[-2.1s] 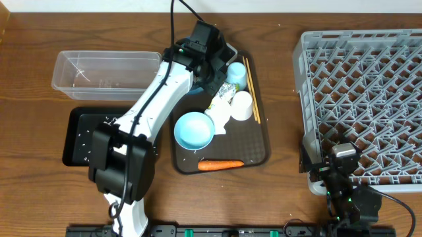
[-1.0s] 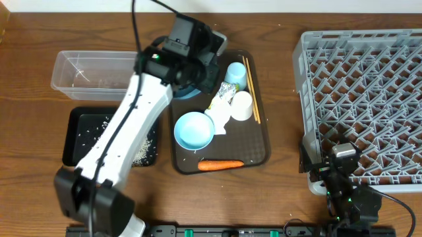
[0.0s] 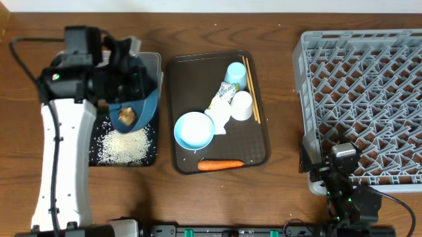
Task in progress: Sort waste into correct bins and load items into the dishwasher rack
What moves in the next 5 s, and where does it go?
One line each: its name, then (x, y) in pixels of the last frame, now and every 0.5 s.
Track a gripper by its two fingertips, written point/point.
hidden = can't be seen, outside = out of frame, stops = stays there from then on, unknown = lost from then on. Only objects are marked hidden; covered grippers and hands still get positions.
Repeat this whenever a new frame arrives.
dark blue plate: (134, 97) (121, 113) (122, 122) (114, 121) (116, 119) (117, 118) (131, 116) (173, 100) (185, 87) (188, 76) (191, 69)
brown food scrap: (127, 117) (117, 130) hidden hidden hidden hidden (122, 135) hidden hidden hidden (122, 135)
robot's left gripper: (153, 85)/(153, 85) (130, 99)/(131, 98) (120, 103)/(121, 103) (107, 105)/(107, 105) (107, 102)/(107, 102) (107, 102)/(107, 102) (121, 103)/(121, 102) (186, 93)/(186, 94) (210, 74)/(211, 74) (218, 64)/(219, 65) (219, 74)/(220, 74)

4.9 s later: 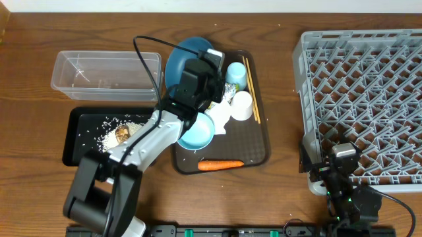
dark blue plate: (191, 67) (194, 74) stops
crumpled white napkin: (218, 117) (218, 117) (225, 125) stops
robot's left gripper: (219, 73)/(220, 73) (214, 72)/(223, 75) (210, 68)/(226, 74) (203, 85)/(230, 98) (219, 119)/(243, 128) (176, 154)/(202, 133) (176, 158)/(192, 129) (189, 162)/(203, 133) (206, 175)/(219, 145) (214, 172)/(222, 141) (217, 174)/(225, 144)

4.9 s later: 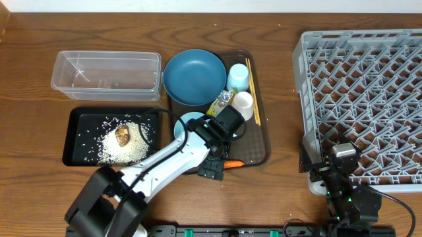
robot's left gripper: (217, 173)/(225, 143) (220, 173)/(228, 144) (225, 173)/(233, 144) (221, 168)/(231, 139) (215, 170)/(226, 141) (218, 168)/(228, 141) (216, 166)/(225, 146) (218, 167)/(227, 148) (217, 167)/(225, 150) (219, 165)/(225, 152) (220, 163)/(224, 154)

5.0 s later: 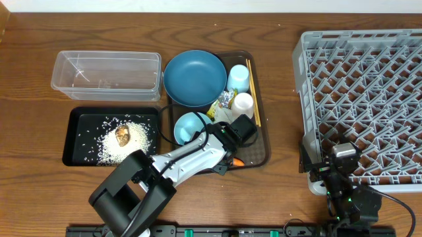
orange carrot: (222, 159) (223, 158) (224, 156) (226, 153) (222, 151) (181, 143) (128, 130) (114, 135) (115, 147) (118, 155) (118, 155)
robot's left gripper: (220, 163)/(224, 154) (220, 162)/(224, 155) (224, 155)/(227, 150) (225, 155)/(228, 150) (223, 150)/(226, 145) (174, 143)/(177, 137) (118, 132)/(119, 126) (106, 138)/(107, 130) (107, 149)/(110, 132) (106, 151)/(111, 133) (120, 140)/(135, 115)

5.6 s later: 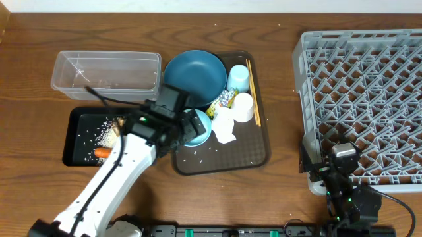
robot's left gripper: (171, 141)/(200, 126) (188, 148)/(218, 139) (195, 144)/(226, 139) (195, 142)/(226, 137) (185, 136)/(216, 128) (119, 142)/(148, 121) (91, 154)/(115, 126) stops
robot's right gripper: (299, 141)/(335, 133) (299, 141)/(335, 133) (299, 141)/(335, 133) (299, 141)/(335, 133) (299, 141)/(335, 133) (299, 141)/(335, 133) (299, 141)/(335, 133) (299, 141)/(335, 133) (299, 138)/(335, 129) (276, 171)/(303, 138) (287, 170)/(310, 137)

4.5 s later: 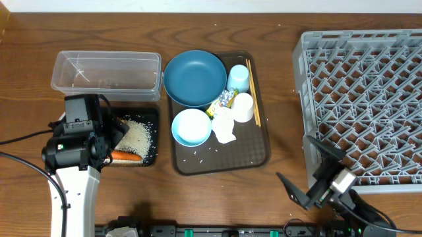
robot's right gripper: (276, 171)/(303, 138) (287, 170)/(310, 137) (302, 149)/(331, 107) (232, 107)/(238, 73) (201, 110)/(225, 88) (206, 105)/(232, 85) (218, 99)/(247, 91) (227, 101)/(257, 98) (232, 103)/(262, 102) (233, 105)/(261, 104) (237, 106)/(257, 105)

